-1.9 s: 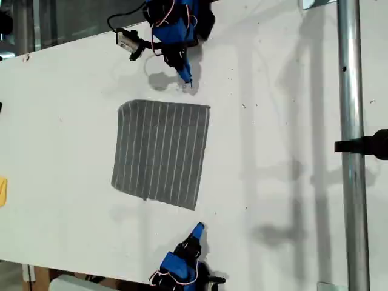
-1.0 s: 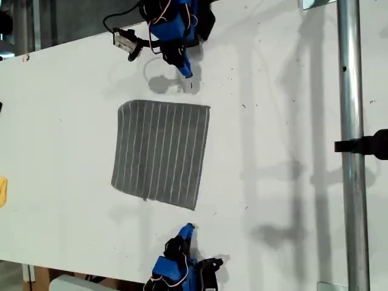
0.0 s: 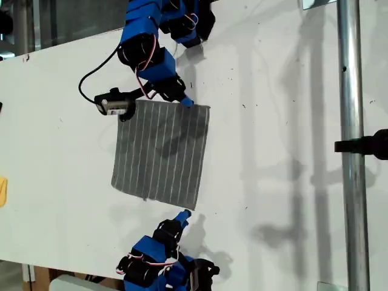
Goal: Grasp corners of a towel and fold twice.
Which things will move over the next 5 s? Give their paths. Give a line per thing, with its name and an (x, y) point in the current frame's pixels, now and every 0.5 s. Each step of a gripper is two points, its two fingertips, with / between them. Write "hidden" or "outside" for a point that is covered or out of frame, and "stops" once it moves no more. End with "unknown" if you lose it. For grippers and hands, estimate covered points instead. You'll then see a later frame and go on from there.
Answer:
gray striped towel: (161, 152) (161, 152) (161, 152) (159, 151) (158, 151) (158, 151) (157, 151) (167, 154) (180, 157) (170, 153) (155, 148)
robot's left gripper: (185, 218)/(188, 213) (183, 217)/(190, 206) (181, 217)/(187, 206) (180, 220)/(185, 209) (176, 210)/(182, 197) (184, 198)/(191, 186) (181, 192)/(181, 191) (184, 199)/(184, 199) (189, 212)/(189, 211) (155, 195)/(155, 194) (142, 193)/(142, 193)
robot's right gripper: (185, 103)/(182, 98) (182, 103)/(168, 87) (191, 110)/(176, 96) (189, 108)/(182, 99) (190, 111)/(189, 111) (191, 112)/(191, 112) (191, 112)/(191, 112) (196, 116)/(195, 115) (207, 119)/(206, 119) (163, 107)/(163, 107) (152, 110)/(152, 110)

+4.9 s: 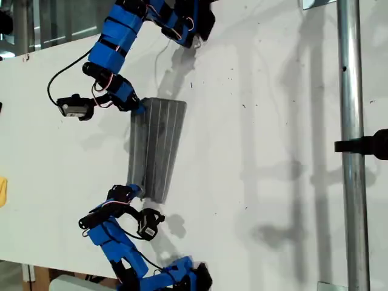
gray striped towel: (155, 148) (156, 149) (158, 149) (159, 150) (159, 150) (159, 150) (159, 150) (159, 151) (159, 134) (162, 109) (163, 120)
robot's left gripper: (137, 191)/(138, 190) (158, 192)/(159, 192) (161, 193)/(162, 193) (155, 201)/(158, 191) (143, 219)/(144, 210) (179, 230)/(179, 230) (193, 226)/(193, 226) stops
robot's right gripper: (144, 106)/(144, 106) (176, 109)/(176, 109) (173, 104)/(172, 104) (168, 97)/(165, 86) (157, 70)/(158, 51) (182, 64)/(188, 40) (172, 77)/(178, 51) (171, 98)/(177, 77) (159, 108)/(159, 107) (152, 85)/(152, 84) (153, 126)/(154, 124)

